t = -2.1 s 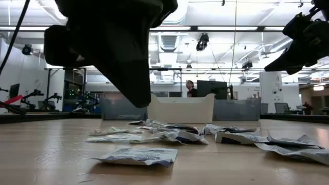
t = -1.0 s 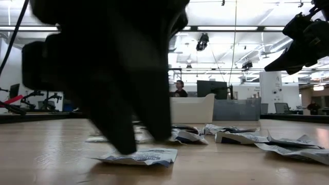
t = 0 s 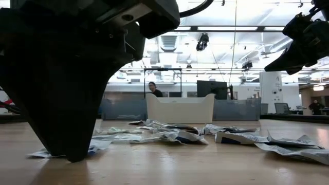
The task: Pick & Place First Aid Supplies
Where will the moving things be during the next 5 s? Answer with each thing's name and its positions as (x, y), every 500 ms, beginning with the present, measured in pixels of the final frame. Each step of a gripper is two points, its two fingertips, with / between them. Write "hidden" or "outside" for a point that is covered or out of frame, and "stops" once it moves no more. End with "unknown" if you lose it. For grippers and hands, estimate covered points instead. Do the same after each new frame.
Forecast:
white and blue antiseptic packet: (71, 149) (72, 142) (81, 139) (113, 147) (112, 147) (112, 147) (112, 147) (103, 153) (95, 158) (91, 158) (92, 149)
robot's left gripper: outside outside outside (163, 11)/(163, 11) (178, 16)/(178, 16) (158, 94)/(194, 69) (144, 123)/(183, 104) (117, 140)/(147, 133) outside outside outside

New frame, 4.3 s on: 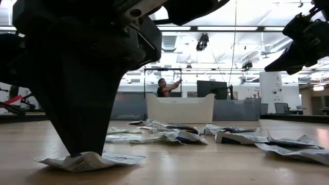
white and blue antiseptic packet: (90, 161) (92, 153) (93, 144) (96, 139) (96, 139) (96, 140) (102, 141) (106, 140) hidden (186, 53) (184, 81)
flat white packet: (116, 138) (120, 138) (124, 137) stops
robot's left gripper: outside outside (75, 158)/(82, 163) (83, 146)/(97, 152) (78, 147)/(95, 156) outside outside outside (128, 49)/(128, 49) (163, 21)/(163, 21) (185, 82)/(185, 82)

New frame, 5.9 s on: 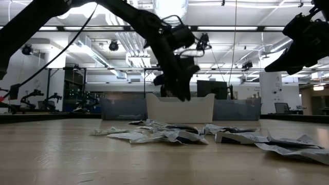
robot's left gripper: (184, 99)/(189, 99) (196, 73)/(202, 69) (213, 57)/(225, 49) (196, 44)/(210, 37) (166, 57)/(173, 54) (113, 46)/(115, 41) (83, 50)/(83, 44) (76, 60)/(76, 53) (65, 28)/(57, 20) (52, 23)/(41, 13) (50, 23)/(39, 13)
robot's right gripper: (266, 71)/(266, 71) (266, 71)/(266, 71) (266, 71)/(266, 71) (265, 61)/(265, 61) (254, 32)/(254, 32) (230, 39)/(229, 39) (226, 50)/(226, 51) (228, 49)/(228, 50) (251, 42)/(250, 51) (252, 94)/(253, 99) (240, 126)/(243, 124)

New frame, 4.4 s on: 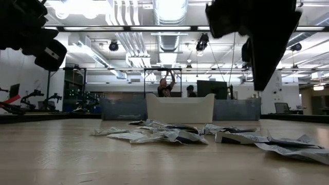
white and blue antiseptic packet: (238, 131) (242, 131) (246, 131) (258, 124) (272, 98) hidden (169, 52) (177, 78) hidden hidden hidden
white printed packet: (218, 129) (221, 129) (223, 129) (234, 126) (247, 116) (250, 131) stops
white and blue antiseptic packet: (242, 138) (244, 138) (246, 137) (259, 137) (256, 137) stops
crumpled white and blue packet: (295, 142) (296, 142) (297, 142) (310, 143) stops
robot's left gripper: (53, 22)/(42, 12) (50, 23)/(39, 13) (50, 27)/(39, 17) (50, 27)/(39, 18) (49, 30)/(38, 20) (49, 30)/(38, 20) (49, 30)/(38, 20) (50, 30)/(39, 21) (50, 30)/(39, 21) (48, 38)/(37, 29) (37, 34)/(23, 24)
robot's right gripper: (259, 82)/(258, 90) (239, 121)/(241, 119) (246, 140)/(248, 135) (262, 138)/(262, 138) (272, 99)/(272, 99) outside (161, 45)/(161, 45) (176, 80)/(176, 80) (180, 90)/(182, 89) (186, 59)/(186, 67) (222, 68)/(223, 74)

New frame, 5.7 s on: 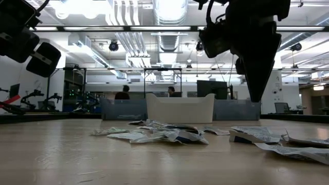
white printed packet: (250, 131) (250, 131) (253, 131) (255, 131) (258, 129) (265, 121) (271, 127) (261, 128) (261, 128) (264, 122) (211, 74)
white and blue antiseptic packet: (256, 137) (256, 137) (256, 136) (256, 136) (259, 135) (269, 134) (277, 134) (275, 133) (275, 133) (278, 132) (279, 133)
crumpled white and blue packet: (310, 143) (310, 143) (310, 143) (310, 143) (311, 143) (315, 142) (319, 142) stops
robot's left gripper: (22, 23)/(4, 12) (23, 20)/(6, 8) (26, 19)/(9, 7) (33, 19)/(18, 8) stops
robot's right gripper: (255, 96)/(255, 101) (261, 116)/(261, 119) (261, 130)/(261, 133) (257, 140)/(257, 139) (255, 131)/(255, 131) (265, 119)/(265, 119) (270, 128)/(270, 128) (265, 128)/(263, 128) (264, 128)/(264, 128) (268, 119)/(268, 119) (242, 90)/(242, 90)

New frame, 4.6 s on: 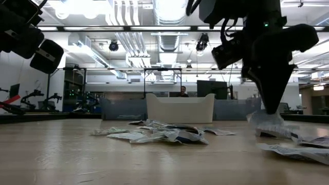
white printed packet: (265, 119) (198, 63) (160, 56) (179, 78) (184, 86) hidden hidden hidden hidden hidden hidden
robot's left gripper: (33, 19)/(18, 8) (34, 18)/(18, 7) (34, 18)/(18, 7) (36, 13)/(20, 3) (66, 19)/(56, 13) (62, 22)/(52, 16) (61, 31)/(51, 25) stops
robot's right gripper: (269, 114)/(269, 114) (209, 70)/(209, 70) (167, 57)/(167, 57) (185, 76)/(185, 76) (189, 85)/(189, 85) (189, 82)/(191, 84) (233, 64)/(233, 69) (268, 94)/(263, 97) (273, 115)/(266, 115) (270, 139)/(264, 135) (260, 135)/(260, 134)

